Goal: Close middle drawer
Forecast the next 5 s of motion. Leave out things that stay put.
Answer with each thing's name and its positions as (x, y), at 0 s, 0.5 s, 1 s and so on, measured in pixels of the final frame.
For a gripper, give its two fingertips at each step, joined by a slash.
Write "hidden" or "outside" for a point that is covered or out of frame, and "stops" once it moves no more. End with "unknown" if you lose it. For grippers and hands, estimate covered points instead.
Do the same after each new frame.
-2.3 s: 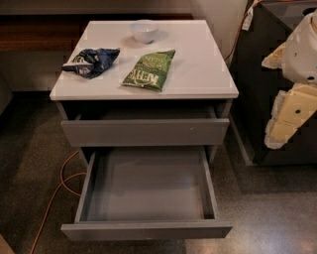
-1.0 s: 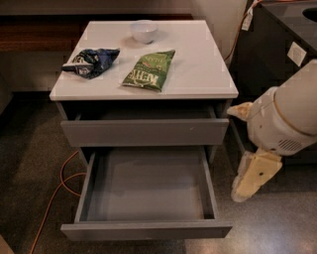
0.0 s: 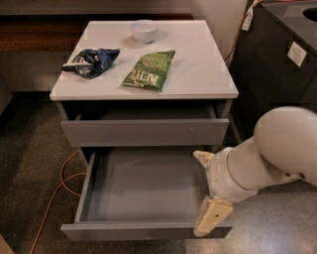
robot gripper: (195, 154)/(198, 234) (187, 166)/(191, 242) (183, 174)/(187, 248) (183, 175)/(186, 248) (177, 186)/(180, 245) (169, 201)/(171, 241) (163, 219)/(164, 231) (158, 229)/(159, 233) (153, 234)/(154, 238) (155, 233)/(156, 237) (157, 232)/(158, 236)

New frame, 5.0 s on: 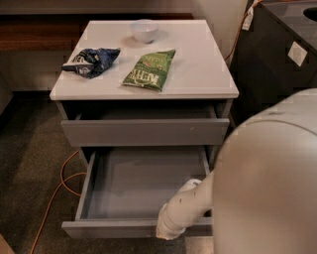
gray drawer: (147, 191) (147, 188) (147, 185) (147, 182) (147, 179) (147, 176) (147, 172) (147, 167) (147, 167) (147, 163) (147, 160)
robot gripper: (157, 232)/(158, 236) (159, 228)/(160, 232) (162, 224)/(163, 227) (164, 217)/(164, 221) (162, 212)/(163, 215) (161, 207)/(161, 210) (162, 198)/(162, 201) (165, 190)/(165, 193) (166, 187)/(166, 190) (169, 180)/(169, 183) (171, 173)/(171, 176)

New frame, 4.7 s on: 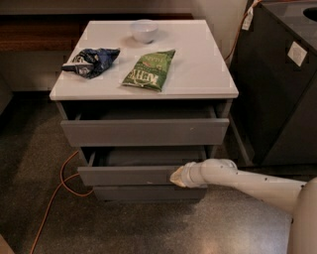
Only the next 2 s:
robot gripper: (170, 178)/(170, 181) (172, 170)/(172, 173) (171, 167)/(171, 170) (170, 169)/(170, 172) (167, 174)/(167, 177)

